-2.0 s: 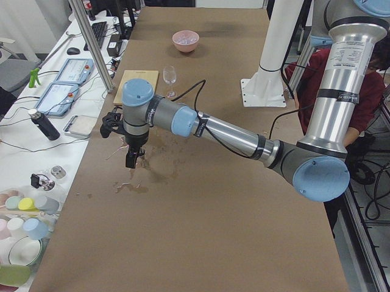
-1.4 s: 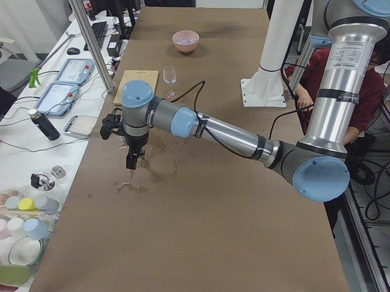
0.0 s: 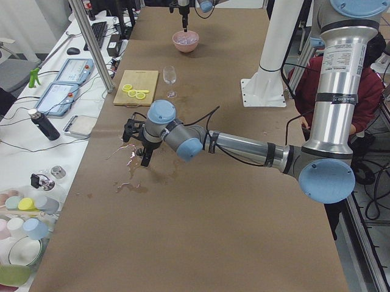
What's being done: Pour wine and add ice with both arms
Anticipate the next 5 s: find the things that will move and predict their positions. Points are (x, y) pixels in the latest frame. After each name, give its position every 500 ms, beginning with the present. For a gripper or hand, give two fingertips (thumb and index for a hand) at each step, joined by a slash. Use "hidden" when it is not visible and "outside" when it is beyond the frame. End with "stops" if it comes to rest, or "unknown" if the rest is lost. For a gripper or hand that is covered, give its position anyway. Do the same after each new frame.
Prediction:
hand on the left: (306, 125)/(308, 129) outside outside outside outside outside outside outside (327, 124)/(325, 123) outside outside
hand on the right: outside outside outside outside outside outside (316, 137)/(315, 144) (320, 130)/(318, 135) (322, 125)/(319, 128) (316, 129)/(314, 132) (310, 132)/(309, 135)
robot's left gripper: (144, 164)/(149, 146) (150, 168)/(155, 151) (153, 167)/(159, 150) (151, 168)/(156, 153) (148, 167)/(153, 152) (147, 167)/(153, 153) (145, 167)/(151, 153) (145, 167)/(150, 153) (146, 166)/(152, 153) (145, 164)/(151, 152) (143, 165)/(149, 153)
robot's right gripper: (186, 34)/(187, 28) (189, 39)/(189, 32) (189, 42)/(189, 36) (188, 44)/(188, 38) (185, 45)/(185, 40) stops

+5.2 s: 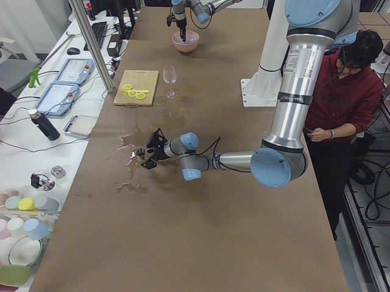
steel jigger: (142, 157) (142, 157) (142, 157) (142, 157) (142, 157) (141, 157) (141, 156) (140, 155) (138, 151) (136, 137) (133, 122)
clear ice cube: (184, 41) (183, 39) (183, 37) (181, 33) (181, 30) (181, 28) (182, 27) stops
robot's left gripper: (142, 165)/(148, 153) (141, 165)/(146, 153) (139, 164)/(143, 155) (138, 164)/(141, 155) (137, 164)/(140, 157) (137, 164)/(140, 158) (137, 162)/(139, 159) (137, 161)/(139, 158) (137, 160)/(138, 157) (134, 150)/(135, 147) (129, 131)/(130, 127)
robot's right gripper: (184, 43)/(185, 41) (183, 41)/(184, 39) (183, 38)/(184, 37) (182, 35)/(182, 33) (181, 32)/(181, 30) (181, 29)/(181, 28) (181, 28)/(181, 26) stops

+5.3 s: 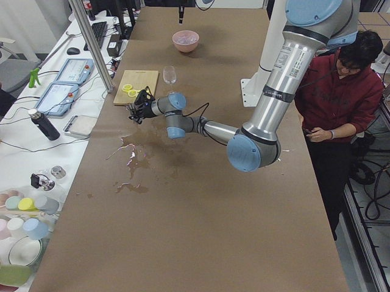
steel jigger: (132, 112) (141, 97) (150, 86) (154, 81) (157, 77) (160, 74) (160, 73) (160, 73) stops
robot's left gripper: (130, 118)/(132, 115) (140, 104)/(142, 101) (149, 92)/(150, 89) (151, 87)/(153, 85) (154, 79)/(156, 78) (154, 78)/(157, 78) (154, 77)/(156, 77) (154, 75)/(157, 76) (157, 75)/(160, 77) stops

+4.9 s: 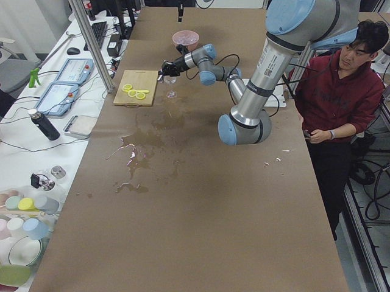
steel jigger: (163, 72) (162, 71) (162, 71) (161, 71) (161, 71) (160, 71) (160, 71) (160, 69) (160, 67) (160, 64) (157, 67)
clear ice cube: (180, 23) (179, 22) (178, 22) (177, 21) (176, 21) (175, 21) (173, 22) (170, 24) (168, 27) (166, 30) (165, 35)
robot's left gripper: (158, 74)/(160, 76) (157, 73)/(160, 75) (156, 72)/(159, 74) (155, 72)/(158, 75) (155, 73)/(157, 75) (154, 71)/(156, 74) (153, 71)/(155, 74) (153, 71)/(155, 74) (154, 69)/(156, 72) (155, 65)/(157, 69) (153, 64)/(155, 67)
robot's right gripper: (180, 24)/(179, 23) (179, 24)/(179, 23) (178, 23)/(178, 22) (177, 23)/(177, 21) (175, 22)/(175, 21) (175, 22)/(174, 21) (173, 23)/(172, 22) (170, 24)/(170, 23) (168, 27)/(168, 26) (164, 31)/(164, 30) (163, 35)/(163, 34)

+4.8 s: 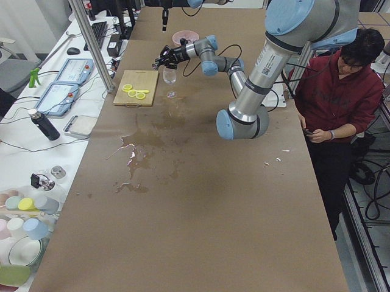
steel jigger: (160, 62) (154, 72) (149, 84) (146, 98) (144, 113) (142, 126) (140, 140) (140, 147) (140, 152) (140, 156) (140, 157)
clear ice cube: (165, 32) (165, 39) (167, 47) (169, 56) (170, 61) (170, 64) (170, 67) (170, 71) (170, 75) (170, 80) (170, 80)
robot's left gripper: (155, 62)/(157, 66) (150, 69)/(152, 72) (145, 84)/(147, 86) (141, 99)/(144, 100) (140, 116)/(143, 116) (140, 133)/(142, 131) (137, 145)/(139, 142) (138, 153)/(140, 150) (137, 159)/(139, 156) (138, 162)/(139, 159) (139, 164)/(140, 161)
robot's right gripper: (164, 33)/(164, 32) (163, 39)/(163, 37) (166, 49)/(166, 47) (170, 59)/(170, 57) (168, 62)/(169, 60) (166, 64)/(167, 62) (168, 67)/(169, 65) (169, 69)/(169, 67) (169, 69)/(169, 64) (164, 63)/(165, 55) (158, 45)/(157, 37)

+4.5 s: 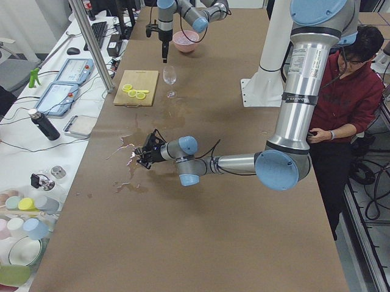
hand on the right: (310, 131)/(307, 137) (311, 134)/(308, 138) (311, 135)/(308, 139) (311, 139)/(308, 142) (312, 148)/(309, 152) (313, 157)/(311, 161) (318, 159)/(316, 163) (323, 161)/(321, 164) outside outside outside
robot's left gripper: (138, 162)/(139, 158) (139, 164)/(140, 161) (139, 163)/(141, 160) (139, 162)/(141, 159) (139, 163)/(142, 158) (139, 163)/(142, 157) (139, 165)/(144, 155) (146, 169)/(153, 155) (145, 164)/(150, 147) (136, 163)/(143, 146) (125, 181)/(135, 162)
robot's right gripper: (164, 64)/(165, 56) (158, 46)/(157, 39) (163, 26)/(162, 19) (174, 13)/(173, 7) (185, 7)/(185, 3) (188, 7)/(188, 2) (188, 6)/(188, 1) (187, 5)/outside (187, 4)/outside stops

